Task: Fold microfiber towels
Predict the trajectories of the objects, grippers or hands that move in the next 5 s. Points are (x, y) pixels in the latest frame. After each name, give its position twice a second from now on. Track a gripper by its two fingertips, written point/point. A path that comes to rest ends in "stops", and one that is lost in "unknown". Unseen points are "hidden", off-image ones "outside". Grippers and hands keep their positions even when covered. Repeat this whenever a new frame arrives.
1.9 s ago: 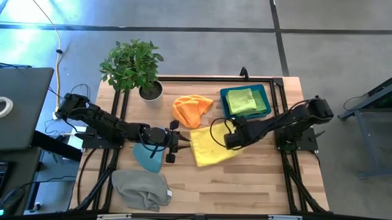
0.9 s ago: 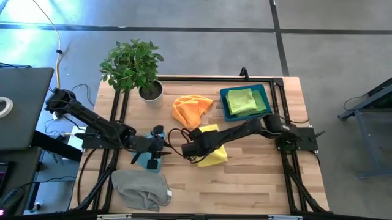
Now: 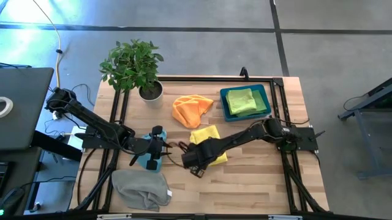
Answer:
yellow microfiber towel: (208, 145) (208, 145) (207, 146) (205, 149) (203, 153) (203, 153) (203, 153) (203, 153) (205, 143) (212, 123) (221, 108)
robot's right gripper: (202, 162)/(205, 156) (204, 163)/(207, 157) (205, 162)/(205, 162) (199, 171)/(199, 170) (197, 178)/(198, 173) (200, 176)/(202, 170) (203, 174)/(205, 168) (203, 172)/(203, 171) (209, 146)/(209, 146) (220, 115)/(220, 115) (224, 97)/(224, 97)

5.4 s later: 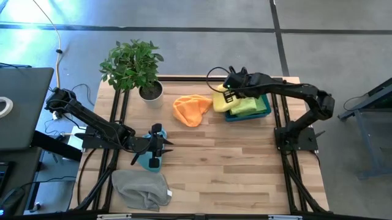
yellow microfiber towel: (228, 99) (232, 98) (237, 100) (242, 101) stops
robot's left gripper: (173, 145)/(173, 150) (173, 145)/(173, 150) (173, 145)/(173, 150) (173, 145)/(173, 150) (173, 145)/(173, 150) (173, 145)/(173, 150) (174, 145)/(174, 150) (178, 151)/(177, 156) stops
robot's right gripper: (238, 92)/(238, 92) (248, 92)/(248, 92) (253, 95)/(253, 95) (251, 98)/(252, 97) (247, 95)/(252, 91) (234, 112)/(236, 109) (210, 136)/(212, 132) (198, 135)/(199, 130) (197, 131)/(198, 126) (199, 124)/(199, 119) (200, 123)/(200, 118)

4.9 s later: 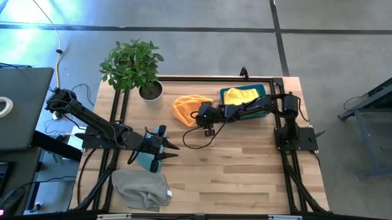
orange microfiber towel: (191, 109) (193, 112) (194, 115) (195, 115) (195, 114) (195, 114) (195, 116) (198, 120) (198, 120) stops
robot's left gripper: (180, 150)/(179, 155) (179, 150)/(178, 155) (177, 145)/(176, 150) (184, 135)/(185, 143) (190, 124)/(193, 131) (180, 113)/(185, 118) (171, 114)/(176, 119) (178, 123)/(182, 129) (187, 121)/(192, 127) (186, 114)/(191, 120) (170, 109)/(176, 112)
robot's right gripper: (200, 124)/(199, 119) (199, 123)/(199, 122) (201, 128)/(201, 128) (198, 124)/(198, 124) (197, 121)/(197, 121) (200, 122)/(200, 122) (199, 121)/(199, 121) (201, 112)/(201, 112) (200, 112)/(200, 112) (199, 114)/(199, 114) (199, 118)/(199, 118)

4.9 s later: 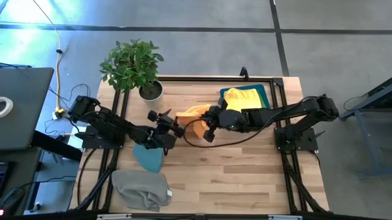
orange microfiber towel: (196, 119) (192, 122) (195, 126) (197, 131) (198, 137) (200, 121) (200, 124) (198, 148) (198, 156) (198, 151) (197, 146)
robot's left gripper: (172, 109)/(178, 113) (167, 109)/(173, 112) (172, 117)/(174, 118) (181, 132)/(181, 132) (181, 142)/(181, 142) (179, 116)/(179, 116) (178, 120)/(178, 120) (179, 174)/(179, 174) (175, 182)/(175, 182) (179, 129)/(179, 129) (176, 139)/(176, 140)
robot's right gripper: (199, 117)/(199, 117) (203, 120)/(203, 120) (204, 121)/(204, 121) (209, 128)/(209, 128) (221, 144)/(221, 144) (230, 116)/(230, 116) (229, 123)/(229, 123) (226, 166)/(226, 166) (229, 176)/(229, 176) (229, 131)/(229, 131) (227, 132)/(227, 132)

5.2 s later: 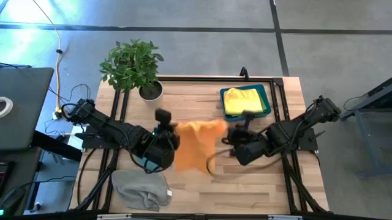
orange microfiber towel: (197, 144) (200, 146) (202, 140) (203, 139) (203, 135) (204, 137) (204, 144) (202, 156) (202, 155) (202, 149) (202, 147)
robot's left gripper: (178, 126)/(178, 126) (177, 124)/(177, 124) (177, 118)/(177, 118) (177, 123)/(177, 123) (177, 110)/(177, 110) (177, 115)/(177, 115) (176, 160)/(176, 160) (174, 182)/(174, 182) (174, 169)/(174, 169) (178, 145)/(178, 145) (177, 137)/(177, 137)
robot's right gripper: (226, 128)/(226, 128) (227, 131)/(227, 131) (225, 124)/(225, 124) (219, 134)/(219, 134) (228, 117)/(228, 117) (231, 119)/(231, 119) (237, 159)/(237, 159) (234, 175)/(234, 175) (236, 159)/(236, 159) (236, 142)/(236, 142) (234, 136)/(234, 135)

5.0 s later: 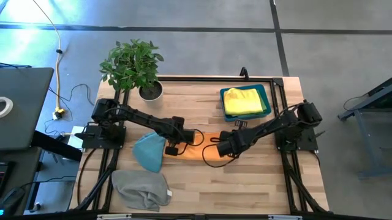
robot's left gripper: (177, 137)/(177, 137) (172, 127)/(172, 131) (176, 147)/(174, 151) (171, 154)/(170, 158) (170, 157)/(169, 162) (170, 159)/(169, 163) (174, 154)/(173, 158) (171, 152)/(171, 156) (174, 153)/(174, 157) (175, 152)/(174, 156) (177, 145)/(177, 149)
robot's right gripper: (234, 136)/(234, 135) (234, 136)/(236, 131) (227, 146)/(229, 141) (229, 147)/(231, 142) (231, 146)/(234, 142) (235, 143)/(237, 139) (236, 139)/(240, 136) (231, 143)/(236, 140) (227, 143)/(231, 140) (230, 141)/(230, 141) (241, 139)/(241, 139)

